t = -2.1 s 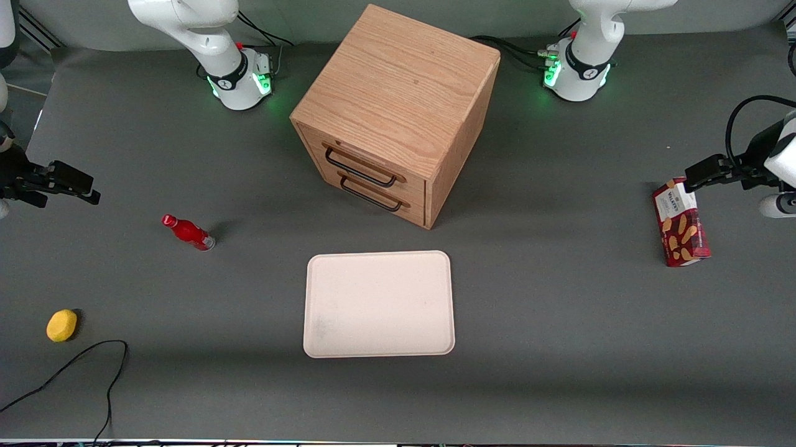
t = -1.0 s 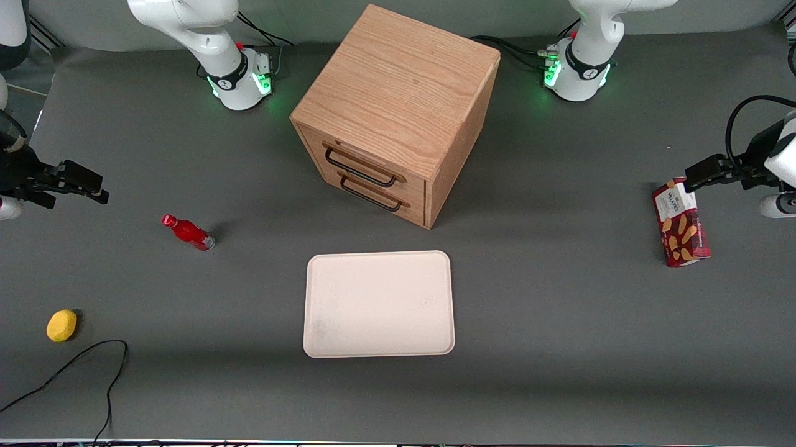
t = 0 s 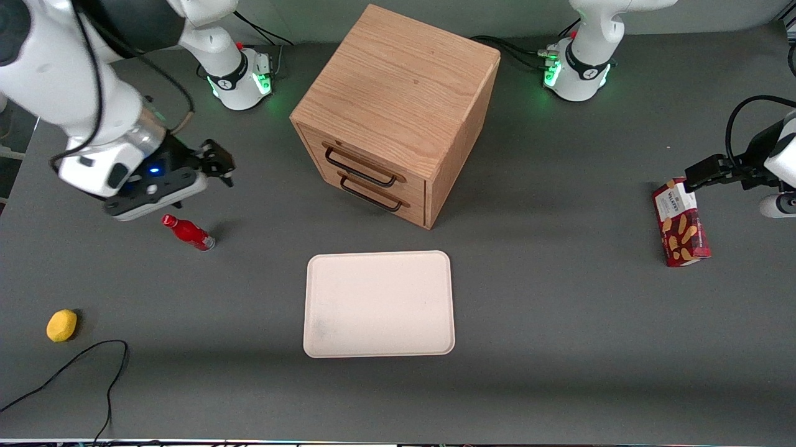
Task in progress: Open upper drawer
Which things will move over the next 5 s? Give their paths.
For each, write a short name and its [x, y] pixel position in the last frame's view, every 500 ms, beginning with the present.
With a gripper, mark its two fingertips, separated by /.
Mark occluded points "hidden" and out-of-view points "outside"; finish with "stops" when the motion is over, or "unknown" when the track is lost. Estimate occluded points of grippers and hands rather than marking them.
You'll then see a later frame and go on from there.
gripper: [180, 203]/[227, 184] [258, 195]/[299, 169] [302, 188]/[338, 159] [315, 188]/[345, 153] [319, 187]/[346, 151] [326, 181]/[350, 144] [326, 183]/[348, 145] [329, 190]/[350, 153] [330, 198]/[351, 162] stops

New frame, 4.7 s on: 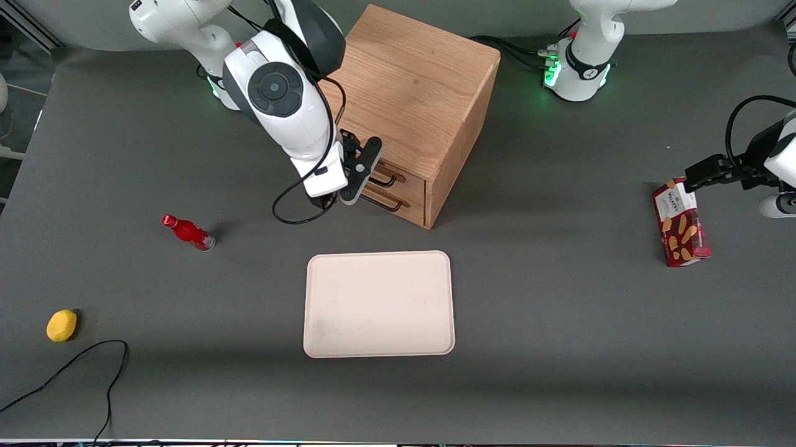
wooden upper drawer: [383, 124] [383, 124] [383, 124] [383, 124] [383, 124] [381, 129] [377, 136] [373, 144] [368, 152] [364, 158] [361, 164]
gripper: [333, 199]/[353, 164] [335, 202]/[354, 168] [337, 207]/[356, 173] [343, 212]/[361, 178] [343, 212]/[361, 179] [338, 219]/[356, 185] [333, 225]/[352, 191] [327, 235]/[346, 201] [326, 241]/[345, 207] [314, 255]/[334, 220] [312, 258]/[332, 223]

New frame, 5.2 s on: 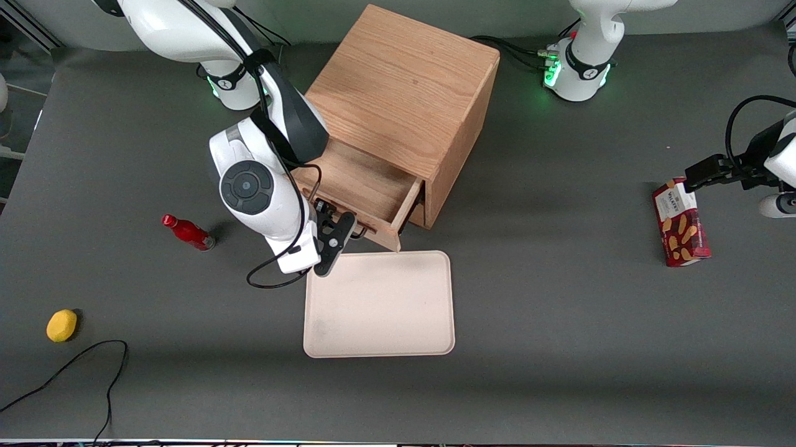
wooden upper drawer: [359, 166] [354, 175] [351, 183] [348, 189] [345, 195] [342, 200] [339, 205] [336, 210] stops
gripper: [310, 261]/[330, 226] [301, 270]/[322, 235] [295, 277]/[316, 241] [292, 286]/[314, 251] [287, 292]/[310, 257] [280, 298]/[304, 264] [277, 303]/[302, 269] [273, 311]/[298, 276] [274, 312]/[299, 277] [267, 309]/[293, 272] [243, 294]/[273, 254]

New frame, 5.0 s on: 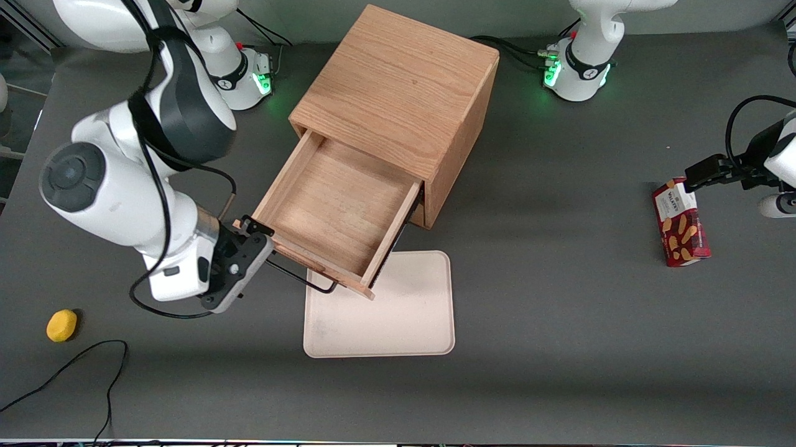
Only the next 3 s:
gripper: [240, 293]/[271, 253] [189, 263]/[233, 230] [138, 227]/[188, 203] [92, 205]/[142, 190] [57, 204]/[107, 195] [47, 205]/[97, 197] [53, 200]/[104, 193]

